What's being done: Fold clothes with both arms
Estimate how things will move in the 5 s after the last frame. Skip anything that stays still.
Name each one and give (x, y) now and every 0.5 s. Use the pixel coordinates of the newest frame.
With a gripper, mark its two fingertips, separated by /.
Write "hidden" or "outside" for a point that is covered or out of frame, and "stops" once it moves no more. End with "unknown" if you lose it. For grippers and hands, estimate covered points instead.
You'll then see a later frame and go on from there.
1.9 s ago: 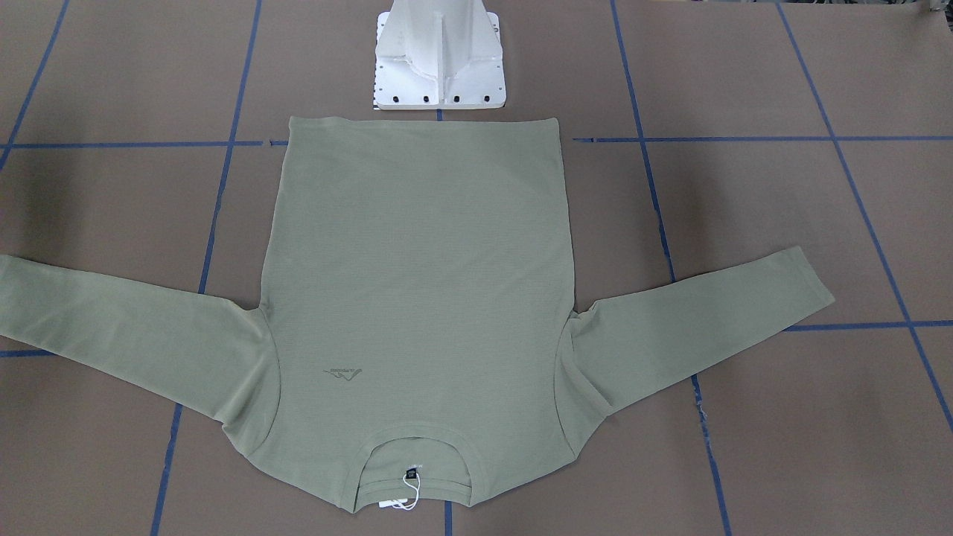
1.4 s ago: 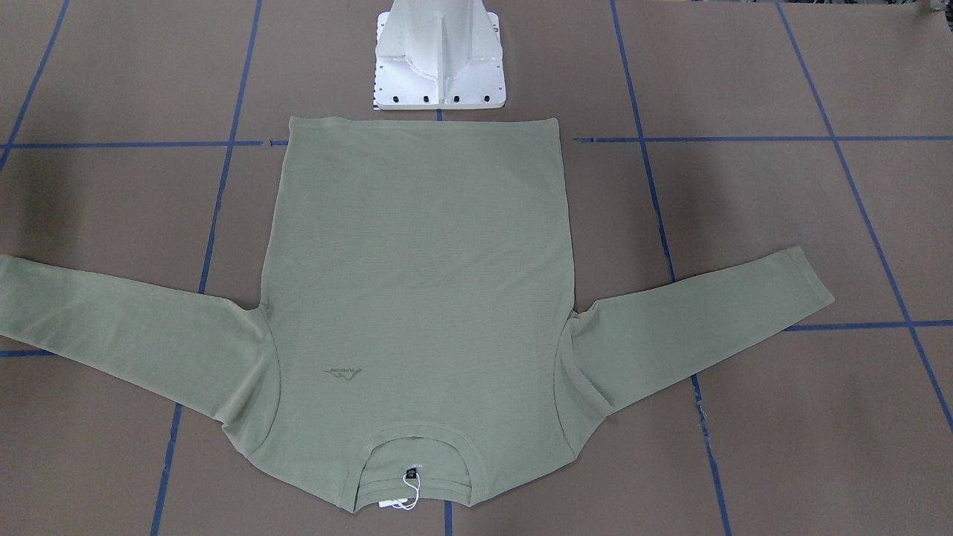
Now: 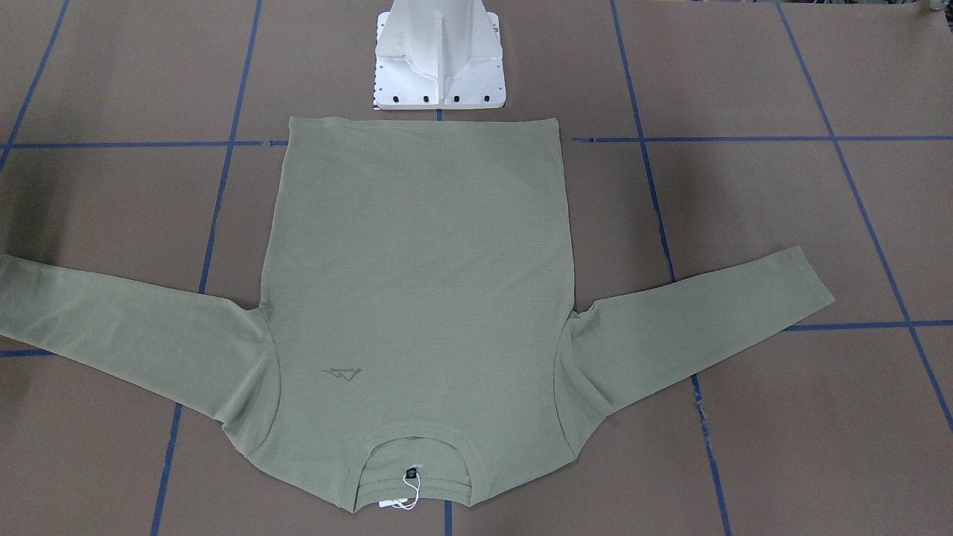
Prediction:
olive green long-sleeve shirt: (415, 311) (415, 311) (415, 311) (415, 311) (415, 311) (416, 311) (417, 311) (420, 311) (434, 312) (447, 313) (450, 313)
robot's right gripper: outside outside outside outside outside outside outside (30, 293)/(29, 293) (195, 303)/(194, 303) (455, 299)/(454, 299) (556, 306)/(554, 305)

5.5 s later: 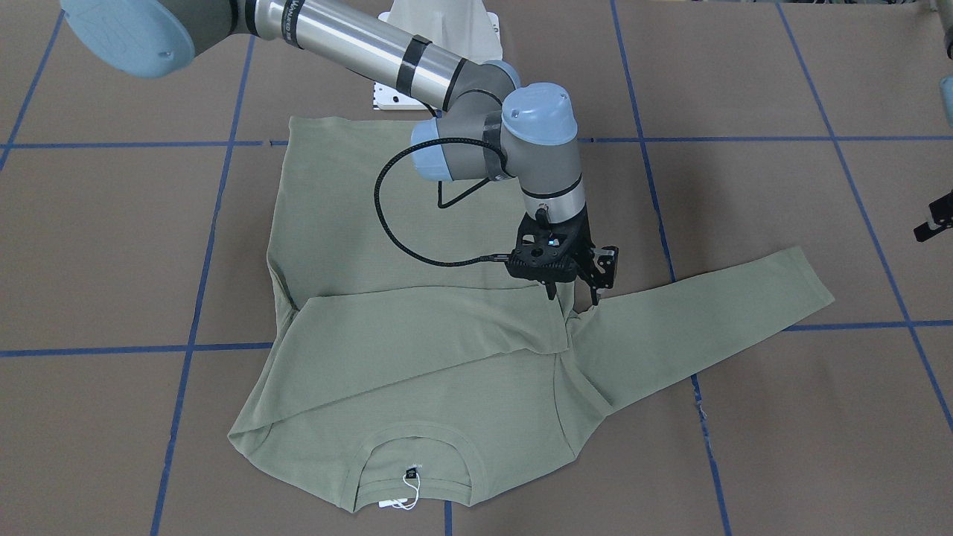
olive green long-sleeve shirt: (451, 313) (451, 313) (451, 313) (451, 313) (451, 313) (446, 313) (440, 314) (431, 314) (421, 313) stops
robot's left gripper: outside/(920, 236) (887, 287)/(846, 283) (847, 294)/(814, 291) (834, 299)/(805, 296) (830, 299)/(804, 296) (805, 294)/(804, 294) (735, 288)/(734, 288) (498, 284)/(496, 284) (317, 275)/(313, 275) (357, 243)/(313, 239) (456, 193)/(419, 184)
robot's right gripper: (592, 303)/(556, 299) (519, 291)/(466, 283) (427, 283)/(378, 273) (418, 279)/(369, 271) (418, 278)/(368, 270) (416, 277)/(366, 269) (323, 275)/(273, 269) (169, 282)/(114, 281) (143, 280)/(88, 281) (169, 273)/(115, 274) (305, 219)/(260, 218)

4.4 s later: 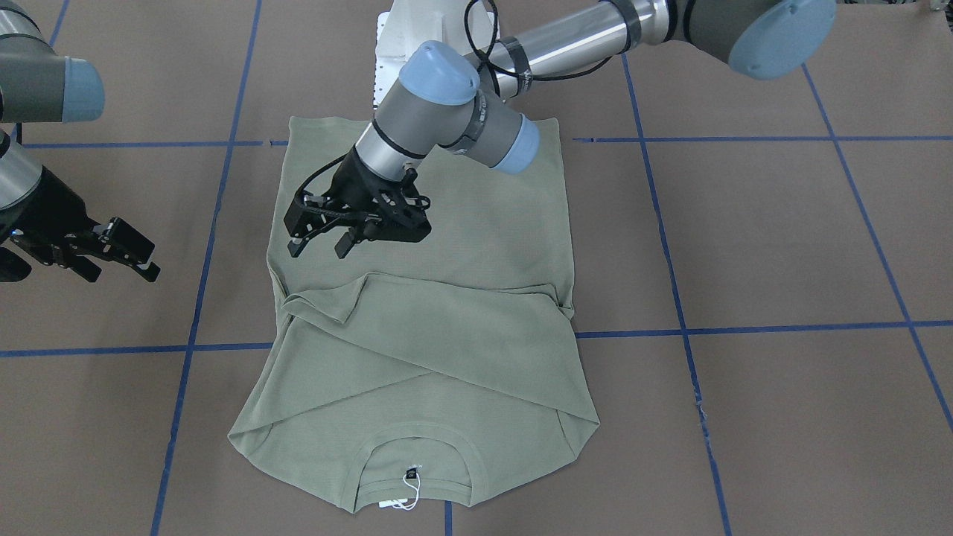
robot's left gripper: (331, 258)/(298, 256) (441, 200)/(404, 191) (493, 183)/(457, 175) (501, 183)/(465, 176) (502, 183)/(466, 177) (502, 184)/(466, 178) (503, 184)/(467, 178) (516, 181)/(480, 178) (556, 148)/(524, 149) (558, 119)/(531, 126) (559, 117)/(537, 124)
robot's right gripper: (156, 277)/(101, 277) (282, 236)/(235, 234) (340, 164)/(301, 157) (335, 135)/(301, 121) (325, 130)/(295, 115) (316, 129)/(287, 114) (306, 130)/(288, 120) (297, 121)/(296, 120) (299, 112)/(298, 112) stops

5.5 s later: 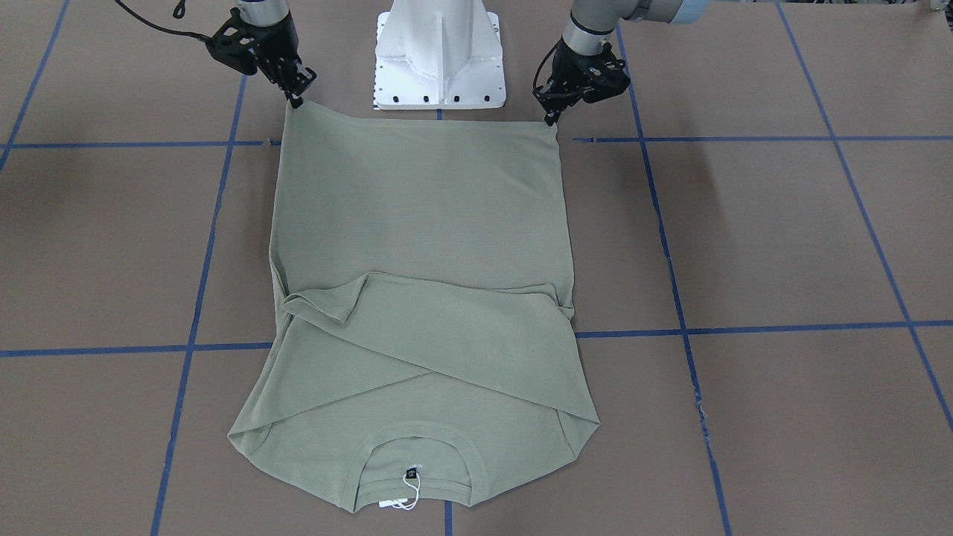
olive green long-sleeve shirt: (420, 308) (424, 280) (427, 262) (428, 269) (430, 294) (431, 320) (434, 330) stops
robot's left gripper: (549, 124)/(548, 124) (554, 83)/(553, 83) (548, 26)/(547, 26) (553, 88)/(552, 88) (592, 223)/(591, 223) (605, 317)/(604, 318) (610, 362)/(609, 363) (617, 370)/(615, 371) (627, 368)/(605, 374) stops
robot's right gripper: (298, 107)/(297, 106) (302, 94)/(301, 93) (291, 60)/(289, 59) (301, 114)/(299, 113) (275, 235)/(273, 234) (270, 340)/(268, 339) (273, 388)/(271, 387) (266, 402)/(264, 401) (293, 394)/(262, 381) (298, 299)/(260, 280) (298, 267)/(266, 245)

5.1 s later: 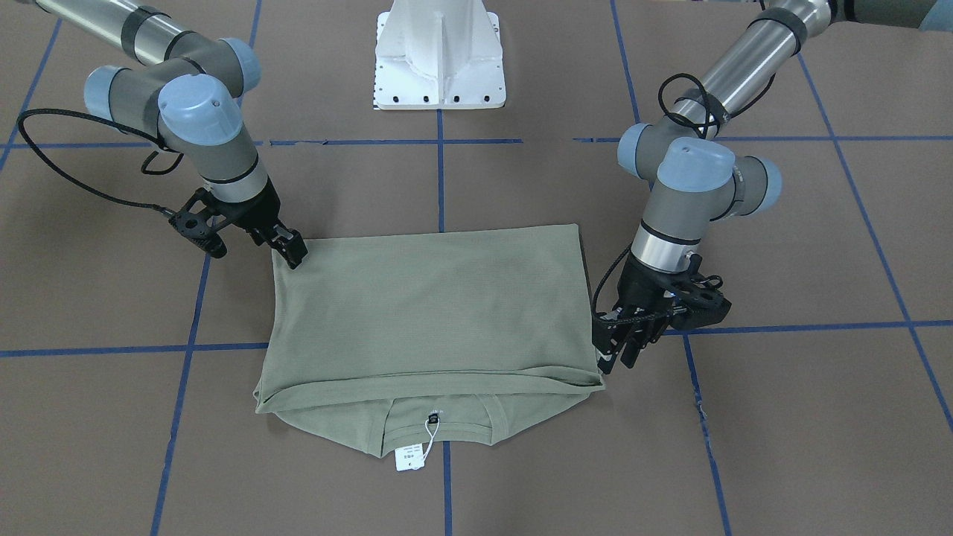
olive green long-sleeve shirt: (432, 332) (432, 332) (426, 320) (392, 274) (365, 221) (360, 204) (360, 204) (360, 204) (360, 204) (366, 211) (397, 248)
robot's left gripper: (625, 366)/(604, 371) (624, 365)/(602, 370) (623, 364)/(602, 369) (605, 312)/(581, 313) (591, 210)/(564, 206) (560, 181)/(533, 181) (527, 176)/(499, 180) (523, 191)/(498, 197) (528, 200)/(505, 207) (526, 203)/(509, 207) (537, 235)/(536, 235)
robot's right gripper: (296, 265)/(265, 244) (294, 258)/(272, 243) (287, 234)/(286, 233) (282, 134)/(281, 133) (308, 48)/(306, 47) (319, 70)/(288, 56) (304, 131)/(268, 109) (291, 171)/(256, 147) (290, 176)/(255, 153) (292, 177)/(257, 154) (300, 178)/(265, 155)

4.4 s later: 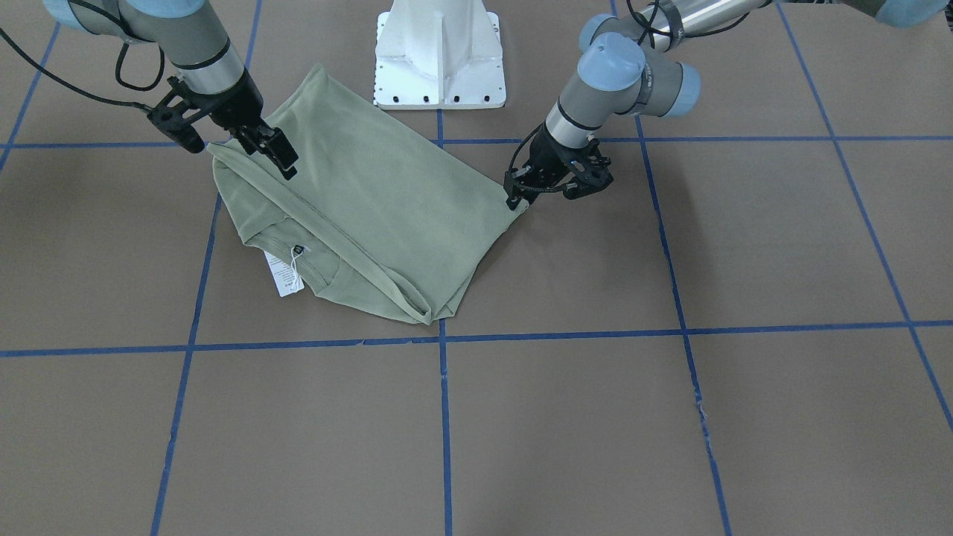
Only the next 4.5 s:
olive green long-sleeve shirt: (360, 204) (391, 241) (421, 277) (440, 299) (455, 318) stops
robot's left gripper: (527, 202)/(508, 207) (529, 220)/(528, 221) (563, 345)/(561, 346) (588, 437)/(584, 439) (592, 374)/(569, 380) (608, 322)/(586, 325) (613, 320)/(591, 322) stops
robot's right gripper: (292, 177)/(257, 154) (299, 178)/(264, 155) (300, 180)/(265, 158) (301, 190)/(266, 169) (353, 193)/(313, 178) (389, 173)/(340, 178) (389, 169)/(359, 185) (393, 169)/(370, 185) (394, 177)/(380, 187) (382, 188)/(382, 189)

